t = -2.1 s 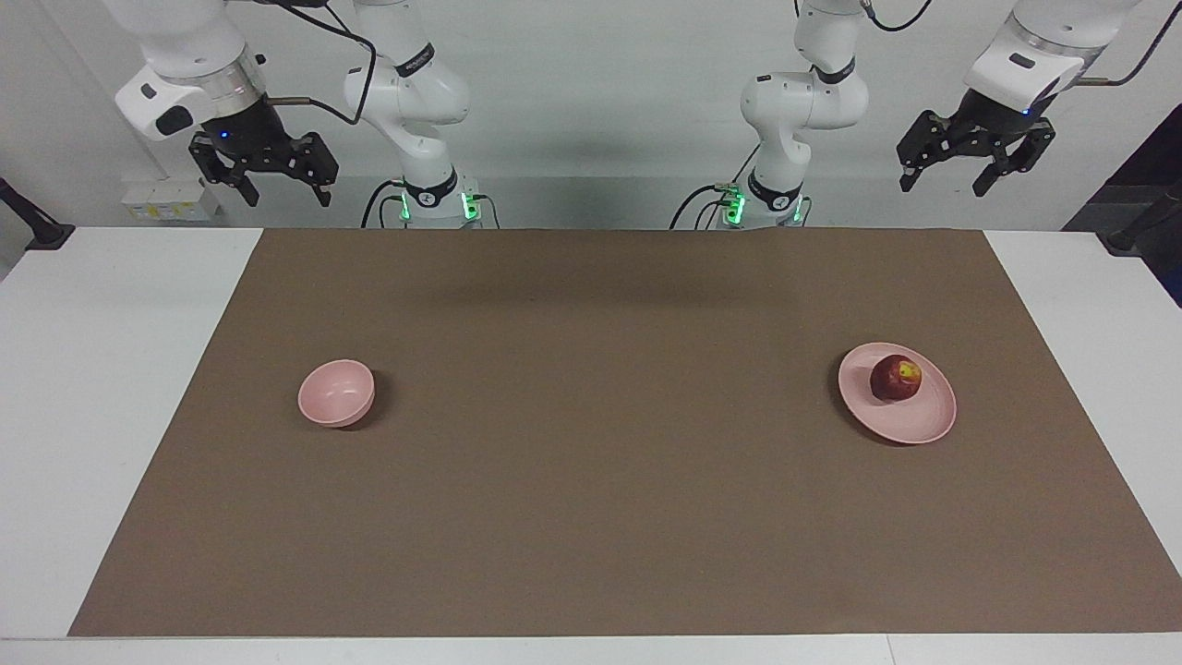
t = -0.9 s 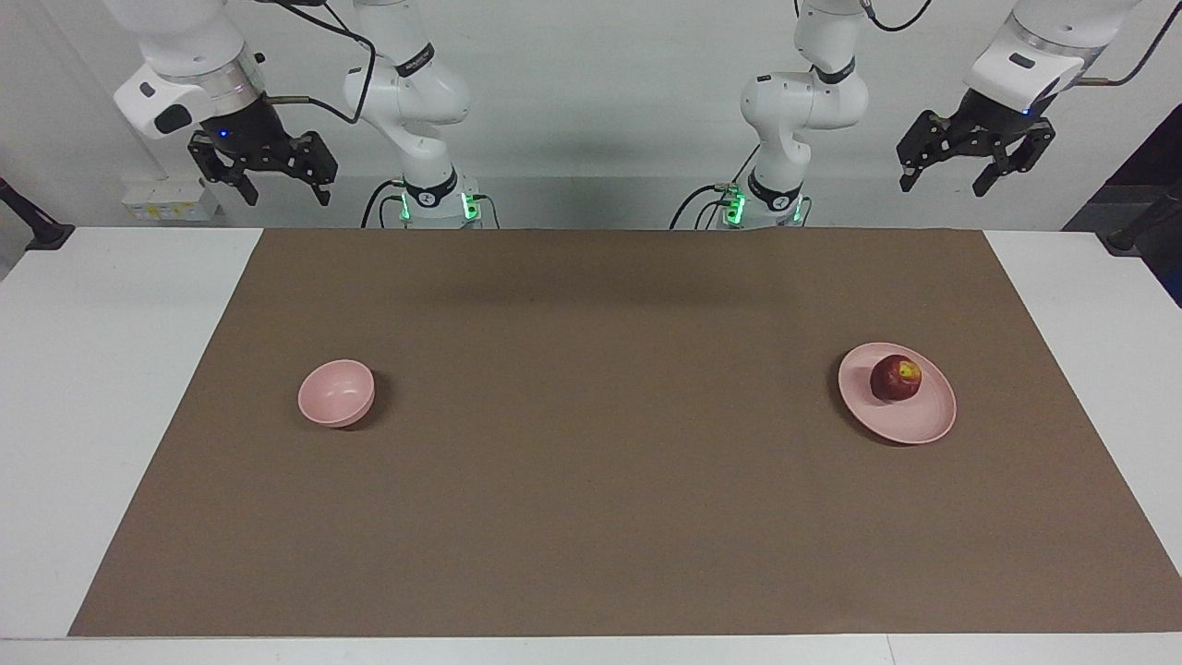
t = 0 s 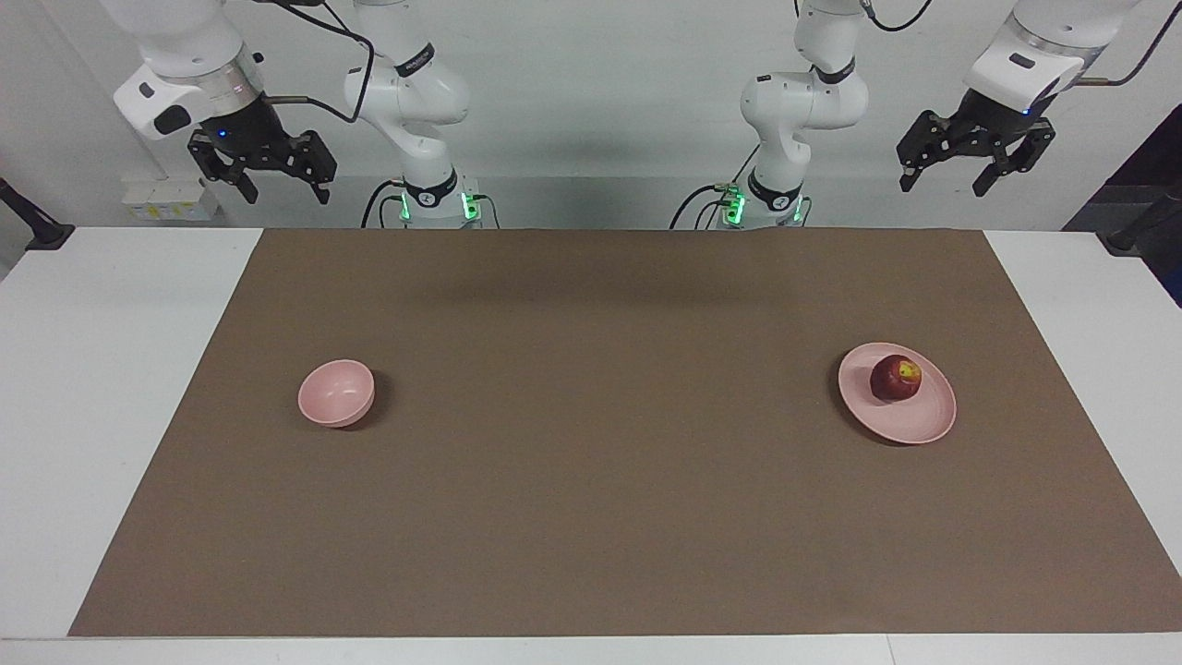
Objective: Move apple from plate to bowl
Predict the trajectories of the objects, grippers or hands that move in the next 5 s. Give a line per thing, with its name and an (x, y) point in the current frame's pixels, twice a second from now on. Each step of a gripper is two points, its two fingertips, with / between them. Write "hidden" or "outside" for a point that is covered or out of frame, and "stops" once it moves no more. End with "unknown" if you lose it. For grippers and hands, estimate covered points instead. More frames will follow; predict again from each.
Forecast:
red apple: (896, 379) (896, 379) (896, 379) (896, 379) (896, 379) (897, 379) (899, 379) (899, 375) (858, 362) (774, 341) (690, 320)
robot's left gripper: (909, 186)/(977, 190) (910, 193)/(978, 196) (890, 233)/(955, 236) (919, 288)/(980, 290) (914, 350)/(971, 353) (882, 383)/(934, 386) (873, 383)/(924, 386) (882, 388)/(925, 391) (842, 361)/(885, 368) (745, 347)/(784, 355) (665, 321)/(701, 329)
robot's right gripper: (256, 198)/(323, 199) (242, 195)/(308, 197) (227, 192)/(292, 197) (225, 191)/(290, 196) (230, 188)/(294, 193) (270, 204)/(332, 207) (296, 212)/(357, 217) (358, 228)/(413, 234) (444, 250)/(489, 268) (521, 256)/(553, 283) (577, 267)/(589, 308)

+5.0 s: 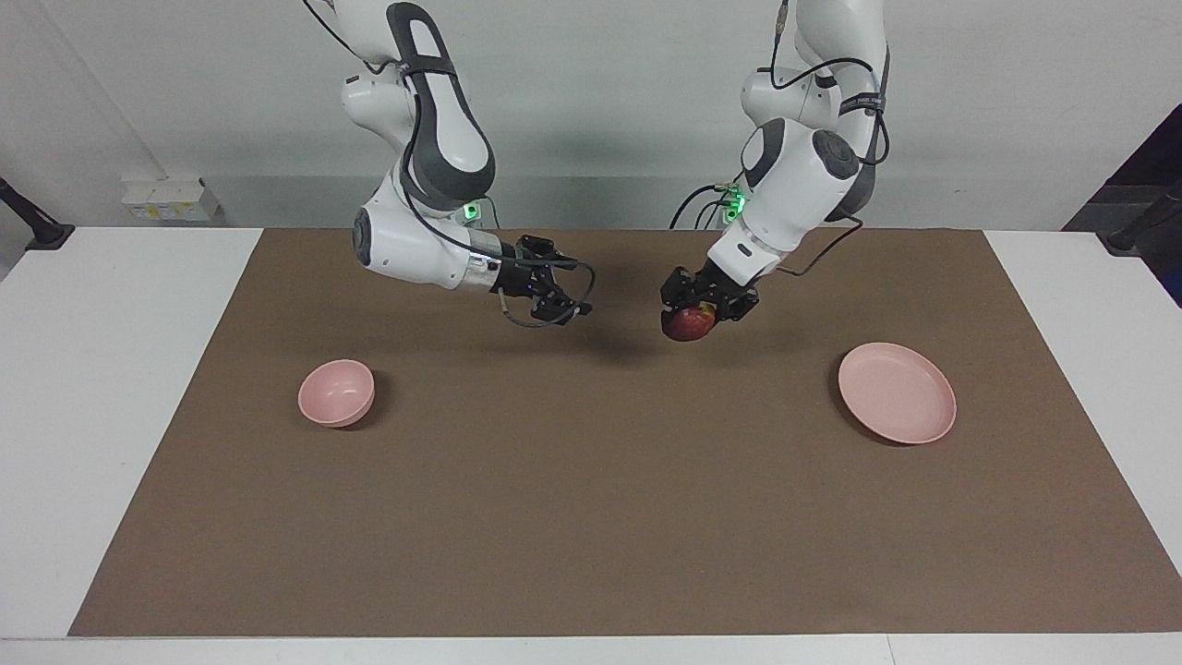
red apple: (689, 320) (640, 298) (628, 299) (617, 299) (615, 297) (612, 299) (573, 311) (493, 324) (389, 334) (312, 361) (332, 388)
robot's left gripper: (664, 321)/(701, 329) (615, 296)/(650, 305) (605, 299)/(639, 308) (593, 299)/(628, 309) (591, 298)/(626, 309) (590, 297)/(627, 309) (594, 287)/(641, 304) (692, 297)/(744, 309) (783, 303)/(841, 317) (858, 268)/(925, 280) (903, 238)/(972, 249)
robot's right gripper: (577, 267)/(590, 308) (600, 285)/(603, 331) (600, 289)/(604, 333) (604, 281)/(613, 321) (607, 282)/(615, 317) (606, 283)/(614, 316) (575, 298)/(585, 329) (483, 316)/(498, 342) (358, 329)/(379, 344) (293, 362)/(323, 373) (312, 387)/(347, 397)

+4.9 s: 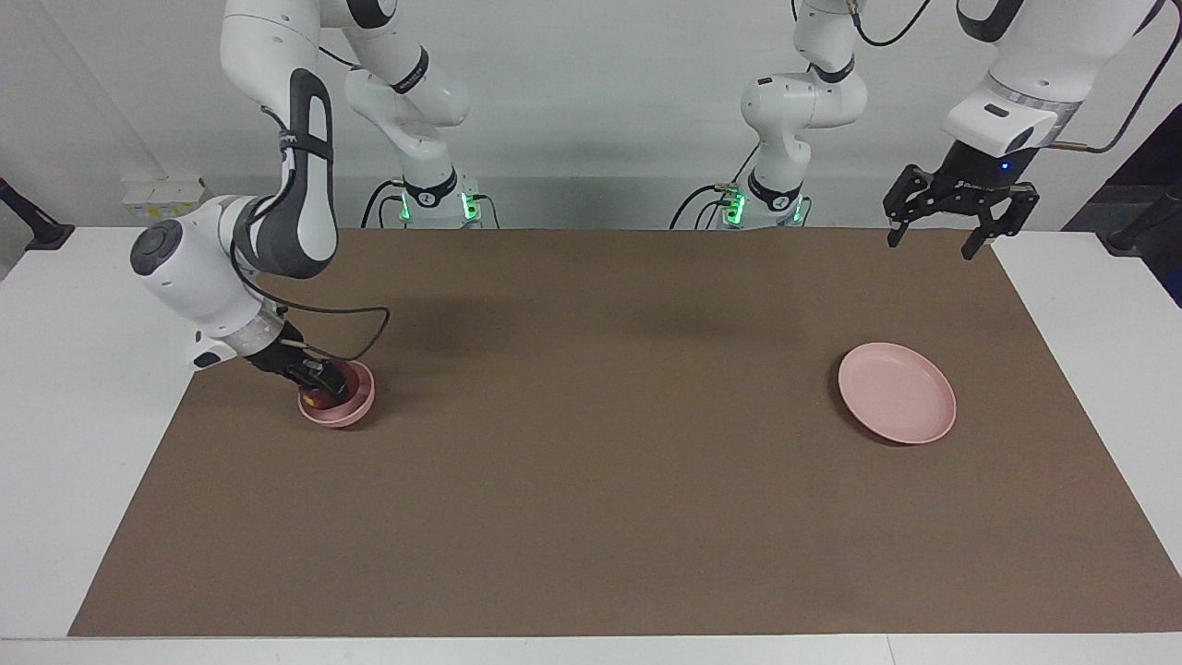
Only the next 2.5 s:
robot's left gripper: (898, 242)/(967, 252) (919, 222)/(987, 233) stops
robot's right gripper: (311, 385)/(344, 396) (281, 380)/(331, 390) (258, 327)/(323, 331) (270, 261)/(337, 267) (269, 243)/(336, 249) (274, 237)/(339, 241)

